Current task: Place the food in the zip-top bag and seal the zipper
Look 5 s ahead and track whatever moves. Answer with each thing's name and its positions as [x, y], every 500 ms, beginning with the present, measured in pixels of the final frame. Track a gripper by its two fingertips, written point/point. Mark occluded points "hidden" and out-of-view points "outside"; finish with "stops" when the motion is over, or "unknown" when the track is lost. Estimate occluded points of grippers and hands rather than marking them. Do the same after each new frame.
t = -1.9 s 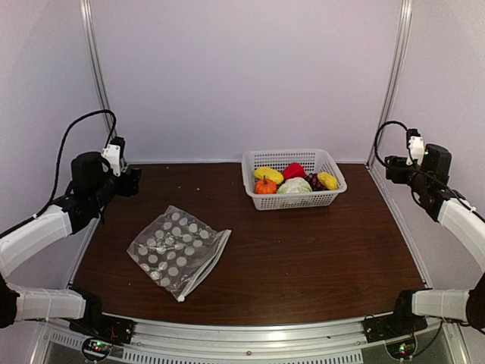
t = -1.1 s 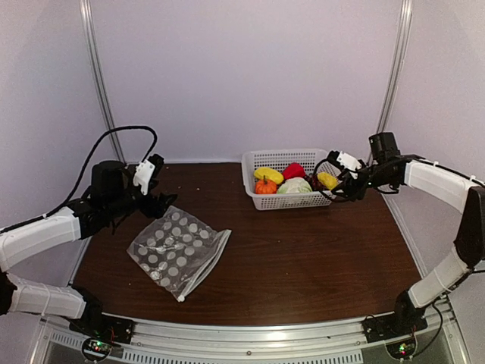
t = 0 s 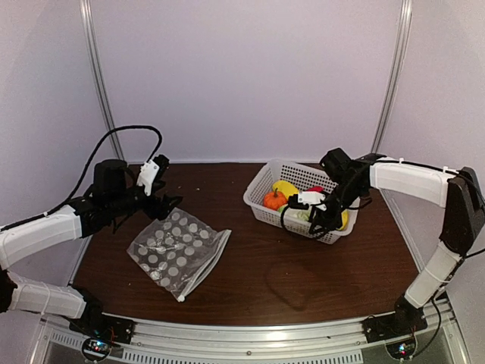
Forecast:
clear polka-dot zip-top bag: [177, 251] [177, 251] [177, 251] [177, 251] [177, 251] [177, 251] [177, 250] [182, 234] [215, 205] [233, 190] [228, 192]
white perforated basket: [301, 201] [306, 210] [309, 215] [317, 216] [334, 228] stops
white cauliflower with green leaves: [296, 213] [298, 222] [299, 227] [304, 226] [319, 237] stops
small orange pumpkin: [274, 201] [279, 207] [281, 210] [289, 207] [307, 215] stops
large yellow squash: [286, 190] [296, 198] [301, 202] [310, 203] [330, 213] [333, 215] stops
red bell pepper: [314, 195] [319, 208] [322, 215] [330, 217] [346, 230] [349, 233] stops
bunch of purple grapes: [324, 218] [324, 230] [324, 237] [326, 240] [339, 254] stops
small yellow corn: [341, 220] [340, 235] [339, 243] [339, 246] [351, 262] stops
robot's left gripper: [166, 184]/[182, 199] [169, 186]/[184, 202] [170, 188]/[185, 203] [179, 194]/[191, 208] [208, 218]/[222, 235] [208, 241]/[222, 256] [204, 256]/[210, 264] [204, 225]/[204, 225] [221, 184]/[221, 185] [231, 179]/[232, 179] [223, 179]/[224, 179]
robot's right gripper: [310, 233]/[310, 223] [323, 190]/[329, 180] [327, 188]/[333, 182] [340, 192]/[342, 191] [366, 208]/[369, 206] [366, 195]/[377, 189] [362, 199]/[373, 193] [360, 192]/[370, 183] [281, 178]/[289, 165] [241, 168]/[255, 161] [257, 164]/[263, 163]

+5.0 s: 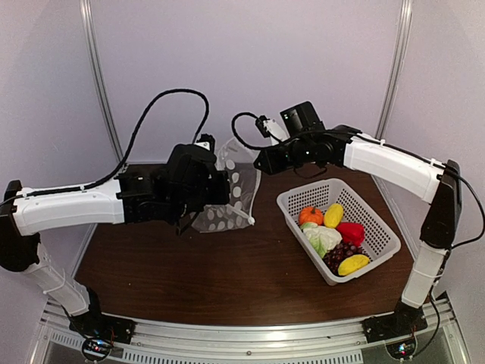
clear polka-dot zip-top bag: [227, 193] [224, 193] [222, 193] [225, 193] [227, 198] [221, 201] [221, 200] [232, 205] [236, 197] [234, 198] [231, 200]
white cauliflower with green leaves: [321, 239] [321, 239] [321, 239] [321, 239] [321, 239] [321, 237] [321, 201] [289, 183] [270, 181] [268, 180] [263, 177]
robot's left gripper: [224, 179]/[224, 179] [213, 176]/[213, 176] [210, 184]/[211, 184] [216, 181]/[217, 181] [217, 188]/[219, 189] [214, 189]/[214, 189] [214, 188]/[215, 188] [236, 190]/[237, 190] [241, 181]/[242, 181] [247, 178]/[248, 178] [249, 181]/[250, 181]
robot's right gripper: [255, 165]/[259, 164] [261, 164]/[263, 163] [285, 159]/[295, 150] [340, 238]/[343, 219] [334, 248]/[333, 229] [325, 242]/[326, 230] [332, 207]/[333, 200] [303, 187]/[304, 183] [280, 182]/[281, 183] [277, 179]/[279, 181] [270, 175]/[272, 177]

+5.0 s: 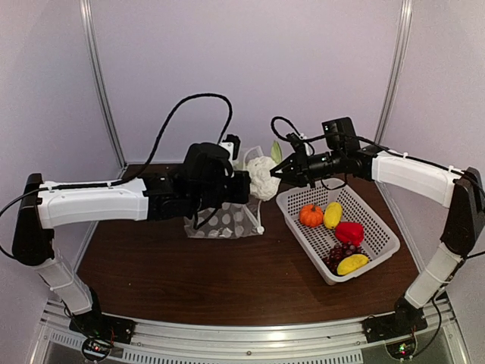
clear polka-dot zip-top bag: [230, 200] [240, 199] [245, 195] [247, 193] [250, 189] [249, 194] [251, 197] [257, 207] [244, 210] stops
white cauliflower with green leaves: [263, 177] [267, 172] [272, 167] [276, 166] [274, 168] [271, 173] [261, 195] [251, 232] [235, 232] stops
robot's left gripper: [250, 181]/[250, 181] [258, 186]/[258, 186] [248, 179]/[248, 179] [248, 180]/[249, 180] [250, 177]/[250, 177] [253, 175]/[253, 176] [259, 175]/[259, 175] [246, 180]/[246, 180] [243, 182]/[243, 182] [240, 185]/[241, 185] [240, 186]/[241, 186]
robot's right gripper: [270, 175]/[272, 178] [274, 171]/[275, 174] [295, 154]/[297, 156] [286, 174]/[287, 177] [288, 165]/[289, 167] [283, 172]/[285, 173] [262, 187]/[270, 190] [306, 152]/[312, 150] [332, 218]/[340, 206] [308, 219]/[322, 204] [306, 215]/[316, 206]

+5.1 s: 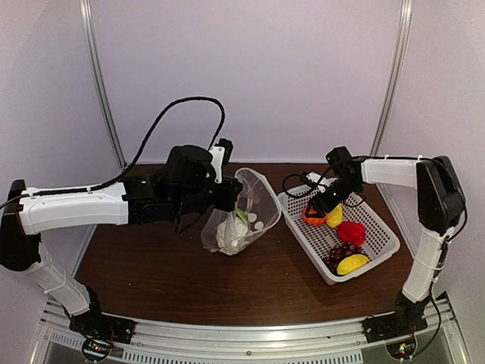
clear polka-dot zip-top bag: [242, 212] [244, 213] [247, 214] [247, 213] [250, 207] [252, 202] [245, 212] [241, 219] [242, 222] [243, 224] [244, 226]
white cauliflower with green leaves: [233, 233] [234, 233] [236, 234] [236, 235] [240, 233] [240, 231] [224, 234] [216, 236] [217, 238] stops
small orange pumpkin: [314, 215] [312, 193] [276, 204] [264, 219] [257, 225] [251, 223] [242, 233] [238, 239] [239, 241] [241, 243] [242, 244]
large yellow squash: [333, 214] [333, 214] [333, 214] [333, 214] [333, 214] [333, 214] [333, 214] [332, 213] [329, 211] [324, 211] [317, 214]
robot's left gripper: [241, 187]/[241, 187] [247, 189]/[248, 189] [250, 186]/[251, 186] [247, 184]/[248, 184] [246, 184]/[246, 184] [239, 174]/[239, 174] [234, 188]/[235, 188] [236, 192]/[237, 192] [236, 197]/[237, 197] [237, 198]/[237, 198] [239, 201]/[239, 201]
robot's right gripper: [308, 214]/[319, 205] [312, 185]/[320, 172] [271, 204]/[276, 194] [266, 189]/[281, 173] [280, 209]/[284, 205] [278, 161]/[278, 161] [279, 178]/[287, 169] [333, 213]/[344, 207] [325, 214]/[340, 211] [323, 210]/[333, 210] [335, 174]/[346, 171]

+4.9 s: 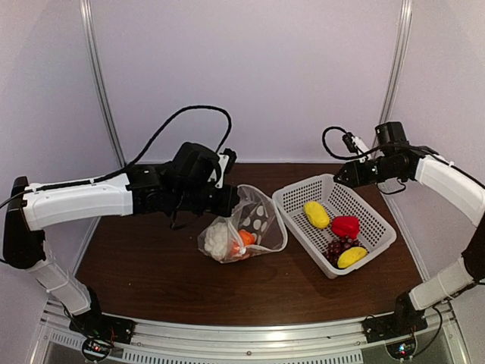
small orange pumpkin: [242, 244] [242, 245] [242, 245] [243, 245] [243, 244] [239, 244] [237, 246] [237, 250] stops
large yellow squash: [317, 214] [317, 214] [317, 212] [313, 208] [287, 214] [261, 225] [261, 235] [261, 240] stops
red bell pepper: [346, 227] [346, 227] [346, 227] [346, 227] [346, 227] [346, 227] [346, 227] [346, 227] [340, 226] [334, 217] [312, 213]
robot's left gripper: [238, 200]/[238, 200] [239, 201]/[240, 201] [240, 202]/[240, 202] [241, 201]/[242, 201] [245, 200]/[246, 200] [245, 199]/[245, 199] [241, 199]/[242, 199] [247, 207]/[247, 207] stops
robot's right gripper: [334, 179]/[342, 178] [320, 205]/[333, 201] [309, 216]/[323, 213] [321, 186]/[329, 182] [288, 230]/[289, 219] [256, 219]/[266, 204] [317, 194]/[328, 177] [349, 234]/[361, 216] [342, 232]/[353, 218] [338, 227]/[347, 217] [308, 231]/[311, 217]

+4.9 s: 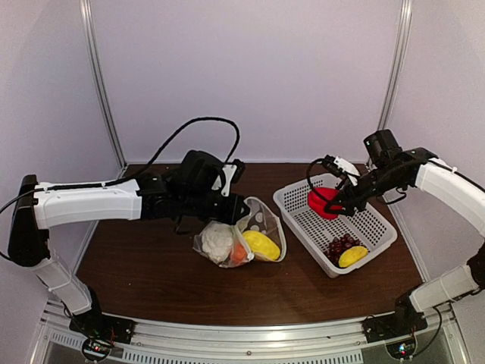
clear polka-dot zip-top bag: [241, 234] [240, 231] [237, 229] [236, 227] [238, 224] [237, 222] [251, 196] [226, 214] [229, 218] [232, 219] [228, 213]
white cauliflower with green leaves: [217, 243] [218, 241] [215, 239] [216, 239] [217, 239] [217, 238] [248, 231] [201, 238] [207, 240] [211, 241] [210, 237]
small orange pumpkin: [236, 253] [239, 250] [239, 245] [237, 246] [238, 246] [238, 243] [254, 220] [225, 234] [232, 238] [236, 239] [233, 229]
large yellow squash: [261, 245] [262, 241] [259, 231] [255, 234] [257, 232] [255, 229] [252, 200] [224, 212] [224, 219] [223, 224] [215, 222]
red bell pepper: [325, 202] [280, 233] [261, 215] [272, 223] [338, 304] [351, 337] [350, 340] [350, 340] [350, 340] [350, 340] hidden
robot's left gripper: [248, 211]/[248, 211] [255, 209]/[255, 209] [257, 206]/[257, 206] [249, 199]/[249, 199] [242, 192]/[243, 192] [242, 192]/[242, 192] [240, 177]/[240, 177] [232, 182]/[232, 182] [235, 190]/[236, 190] [231, 189]/[232, 189] [226, 179]/[226, 179]
robot's right gripper: [325, 211]/[331, 198] [280, 240]/[282, 227] [256, 216]/[267, 208] [265, 207]/[280, 193] [278, 228]/[290, 212] [275, 226]/[276, 225] [267, 180]/[267, 180] [276, 194]/[278, 193] [329, 259]/[321, 227] [362, 315]/[338, 288] [367, 346]/[334, 326]

